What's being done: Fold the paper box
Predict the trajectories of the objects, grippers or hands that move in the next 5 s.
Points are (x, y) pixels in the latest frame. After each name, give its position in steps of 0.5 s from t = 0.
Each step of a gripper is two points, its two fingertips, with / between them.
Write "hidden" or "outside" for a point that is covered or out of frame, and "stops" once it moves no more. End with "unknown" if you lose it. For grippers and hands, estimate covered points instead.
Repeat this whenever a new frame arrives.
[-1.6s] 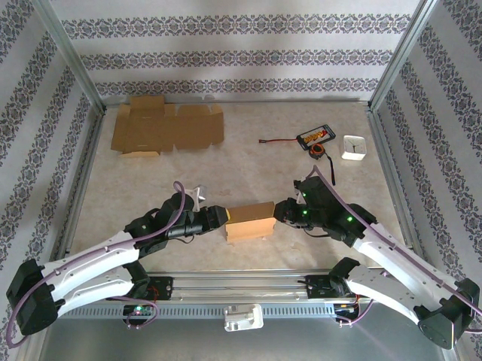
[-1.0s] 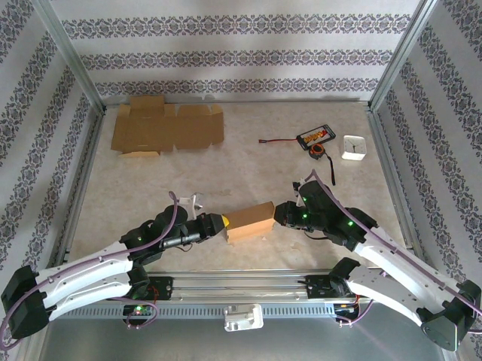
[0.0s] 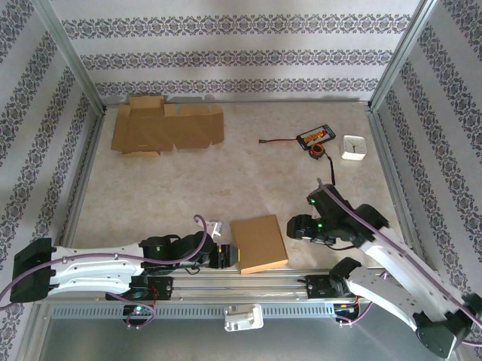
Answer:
closed brown cardboard box: (258, 244) (273, 213) (286, 187) (291, 180) (294, 176) (294, 176) (294, 176) (294, 176) (334, 197) stops
brown cardboard box blank: (166, 128) (166, 128) (166, 128) (166, 128) (167, 127) (169, 125) (171, 123) (188, 132) (241, 199) (241, 206) (242, 206)
robot's left gripper: (225, 254)/(238, 255) (235, 238)/(246, 237) (272, 178)/(279, 177) (201, 152)/(213, 144) (146, 167)/(153, 153) (147, 154)/(154, 139) (147, 153)/(152, 142) (160, 154)/(160, 154) (190, 203)/(194, 199) (174, 156)/(188, 156) (184, 181)/(194, 180)
robot's right gripper: (290, 232)/(309, 236) (273, 237)/(281, 239) (305, 184)/(312, 187) (281, 147)/(301, 153) (261, 150)/(282, 155) (256, 155)/(276, 160) (253, 156)/(274, 161) (258, 152)/(279, 157) (250, 158)/(271, 162) (237, 174)/(258, 175) (237, 174)/(259, 173)

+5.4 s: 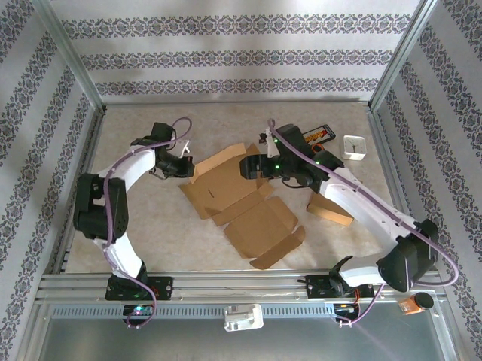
brown cardboard box blank: (242, 205) (242, 188) (230, 192) (219, 198) (221, 197) (227, 198) (236, 200) (250, 206) (257, 208) stops
robot's left gripper: (193, 174)/(193, 174) (205, 143)/(205, 143) (216, 146)/(216, 146) (215, 151)/(215, 151) (217, 148)/(217, 148) (218, 148)/(218, 148) (210, 145)/(219, 152) (198, 175)/(205, 174) (226, 197)/(234, 199) (224, 190)/(237, 194) (229, 191)/(236, 193)
robot's right gripper: (243, 168)/(265, 166) (262, 158)/(282, 131) (247, 154)/(250, 135) (239, 158)/(242, 137) (234, 157)/(246, 133) (234, 154)/(237, 148) (245, 152)/(245, 151) (252, 161)/(252, 161) (255, 158)/(255, 158) stops

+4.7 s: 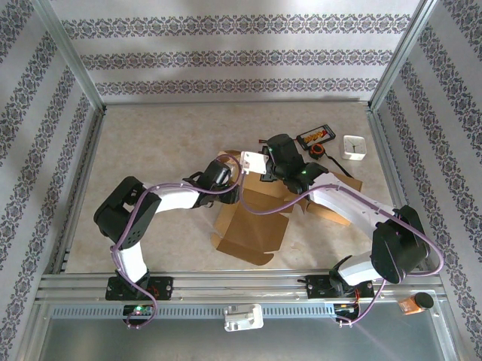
brown cardboard box blank: (256, 208) (260, 208) (257, 207) (254, 208) (255, 208) (255, 208) (246, 199) (241, 201) stops
robot's left gripper: (224, 190)/(237, 194) (235, 193)/(238, 194) (248, 191)/(252, 192) (238, 190)/(246, 194) (209, 162)/(221, 166) (218, 169)/(223, 170) (216, 152)/(216, 152) (216, 169)/(216, 169) (218, 165)/(218, 165) stops
robot's right gripper: (258, 159)/(258, 159) (258, 158)/(258, 157) (257, 157)/(257, 157) (259, 158)/(259, 158) (259, 160)/(259, 160) (259, 160)/(259, 160) (252, 147)/(252, 146) (246, 170)/(245, 158) (245, 139)/(263, 118) (260, 147)/(271, 149) (256, 161)/(267, 163)

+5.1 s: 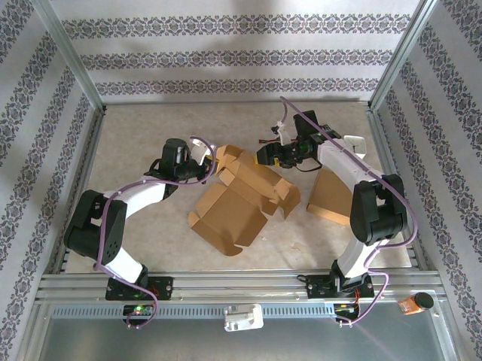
brown cardboard box blank: (242, 199) (229, 197) (217, 195) (215, 194) (218, 198) (213, 202) (208, 203) stops
robot's left gripper: (219, 163)/(219, 163) (219, 161)/(219, 161) (220, 161)/(220, 161) (219, 160)/(219, 160) (218, 166)/(218, 166) (215, 177)/(215, 177) (218, 189)/(226, 194) (189, 152)/(202, 160) (197, 136)/(202, 147) (217, 155)/(215, 167) (221, 160)/(218, 176)
robot's right gripper: (256, 162)/(266, 164) (248, 167)/(260, 168) (251, 158)/(265, 160) (245, 173)/(258, 175) (250, 173)/(261, 174) (240, 180)/(250, 179) (234, 183)/(243, 180) (234, 183)/(244, 180) (233, 185)/(243, 182) (230, 186)/(240, 183) (229, 186)/(239, 183)

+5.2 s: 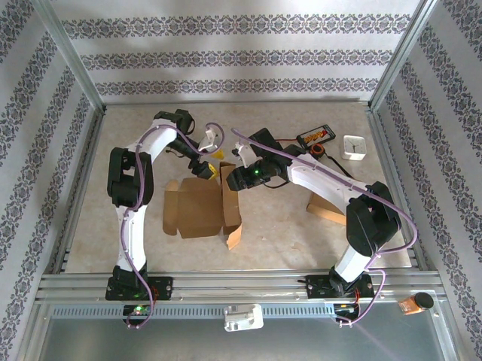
brown cardboard box blank: (204, 203) (203, 203) (215, 203) (228, 206) (234, 209) (228, 206) stops
robot's left gripper: (223, 160)/(219, 176) (228, 170)/(224, 183) (226, 177)/(226, 180) (227, 177)/(228, 179) (232, 181)/(235, 184) (235, 179)/(236, 180) (239, 178)/(239, 178) (241, 178)/(242, 179) (242, 175)/(247, 182) (243, 177)/(244, 178) (242, 173)/(246, 177)
robot's right gripper: (229, 186)/(239, 183) (229, 185)/(239, 182) (231, 183)/(245, 180) (241, 183)/(262, 176) (253, 183)/(268, 176) (250, 187)/(262, 181) (254, 170)/(271, 169) (257, 172)/(266, 174) (256, 176)/(264, 178) stops

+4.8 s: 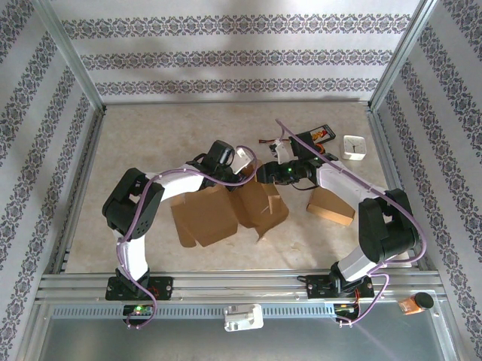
brown cardboard box blank: (230, 205) (232, 206) (235, 199) (238, 190) (240, 186) (240, 187) (240, 187) (241, 187) (248, 193) (250, 195) (251, 196)
robot's left gripper: (242, 174)/(246, 179) (245, 175)/(245, 176) (245, 171)/(247, 173) (241, 159)/(241, 159) (227, 149)/(234, 154) (221, 121)/(231, 124) (226, 134)/(241, 134) (232, 141)/(240, 141) (225, 152)/(234, 150) (227, 154)/(236, 152) (227, 156)/(237, 154)
robot's right gripper: (255, 178)/(263, 179) (255, 177)/(264, 178) (254, 178)/(263, 178) (266, 155)/(284, 157) (271, 160)/(288, 165) (268, 160)/(283, 172) (267, 153)/(278, 164) (266, 150)/(273, 157) (259, 150)/(270, 158) (259, 153)/(269, 159) (268, 158)/(281, 165)

